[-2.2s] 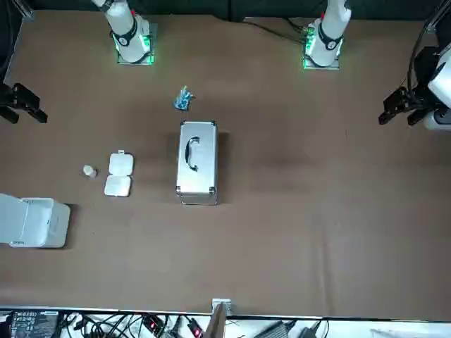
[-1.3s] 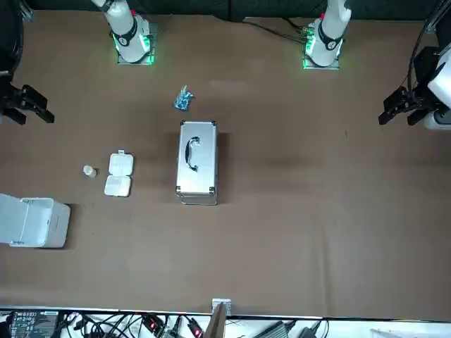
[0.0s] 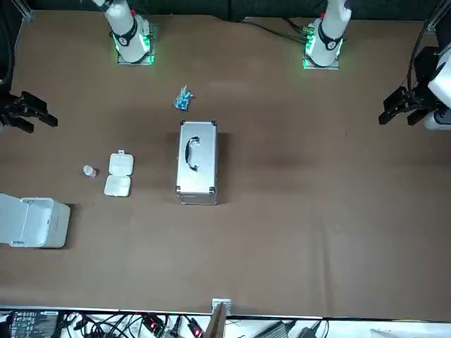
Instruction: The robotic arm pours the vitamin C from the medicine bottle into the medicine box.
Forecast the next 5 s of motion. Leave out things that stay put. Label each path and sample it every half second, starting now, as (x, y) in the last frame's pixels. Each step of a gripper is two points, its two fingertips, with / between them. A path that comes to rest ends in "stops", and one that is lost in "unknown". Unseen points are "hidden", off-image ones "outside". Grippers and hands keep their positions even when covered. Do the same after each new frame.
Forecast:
left gripper: (56, 124)/(32, 130) (53, 126)/(30, 140) (54, 131)/(35, 152) (52, 131)/(35, 155) (56, 132)/(43, 156) (64, 136)/(55, 159) (71, 138)/(62, 162) (79, 144)/(70, 166) (82, 150)/(73, 171) (86, 156)/(75, 176) (89, 160)/(77, 180)

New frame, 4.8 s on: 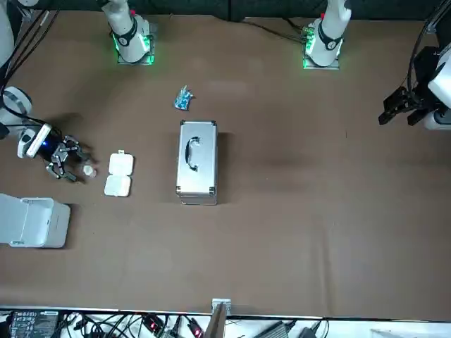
left gripper: (88, 159)/(76, 179) (90, 161)/(78, 180) (92, 162)/(80, 182) (94, 163)/(82, 183) (95, 163)/(84, 183) (97, 164)/(86, 182) (94, 165)/(85, 182) (94, 164)/(84, 182) (95, 165)/(86, 180) stops

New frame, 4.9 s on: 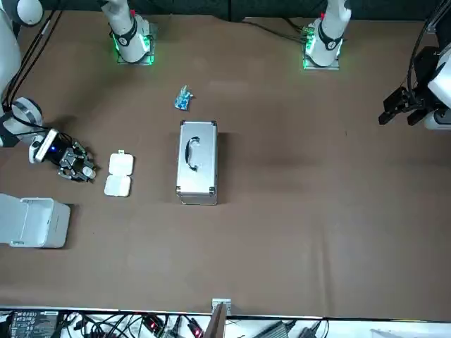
small white medicine bottle: (89, 173) (89, 173) (87, 175) (84, 175) (82, 176) (81, 176) (82, 179) (86, 183) (86, 184) (92, 185) (98, 186)
left gripper: (94, 168)/(87, 180) (94, 168)/(87, 180) (92, 170)/(85, 182) (89, 171)/(82, 183) (86, 171)/(80, 183) (86, 172)/(80, 184) (89, 175)/(83, 188) (92, 177)/(87, 190) (93, 178)/(87, 191) (98, 179)/(92, 192) (104, 180)/(98, 193)

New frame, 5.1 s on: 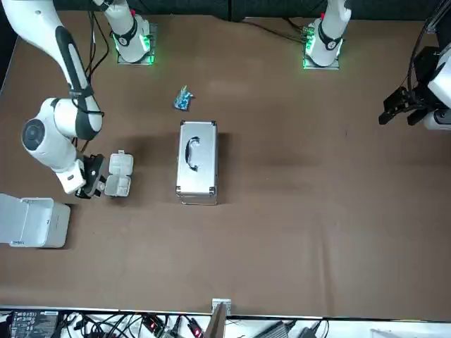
small white medicine bottle: (99, 186) (106, 184) (111, 183) hidden hidden hidden hidden hidden hidden hidden hidden
left gripper: (105, 180)/(99, 194) (111, 178)/(106, 192) (116, 177)/(111, 190) (120, 174)/(116, 187) (121, 173)/(116, 187) (121, 173)/(117, 187) (121, 174)/(116, 187) stops

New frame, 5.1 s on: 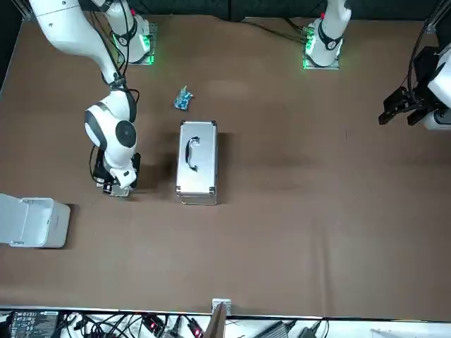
small white medicine bottle: hidden hidden (114, 178) (92, 172) (87, 165) (87, 157) (86, 158) (85, 159) (87, 160) stops
left gripper: (117, 174)/(113, 187) (119, 173)/(115, 187) (117, 172)/(112, 185) (98, 166)/(92, 181) (95, 159)/(89, 174) (94, 151)/(89, 166) (92, 152)/(87, 166) (90, 152)/(85, 166) (91, 154)/(86, 167) stops

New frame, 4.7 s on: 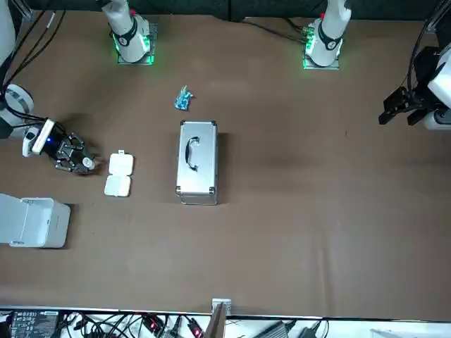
left gripper: (92, 158)/(87, 170) (92, 157)/(86, 170) (93, 160)/(87, 172) (94, 161)/(89, 173) (96, 160)/(88, 175) (94, 157)/(83, 177) (87, 155)/(75, 176) (79, 146)/(67, 168) (70, 137)/(60, 160) (68, 130)/(55, 151) (71, 126)/(53, 141)

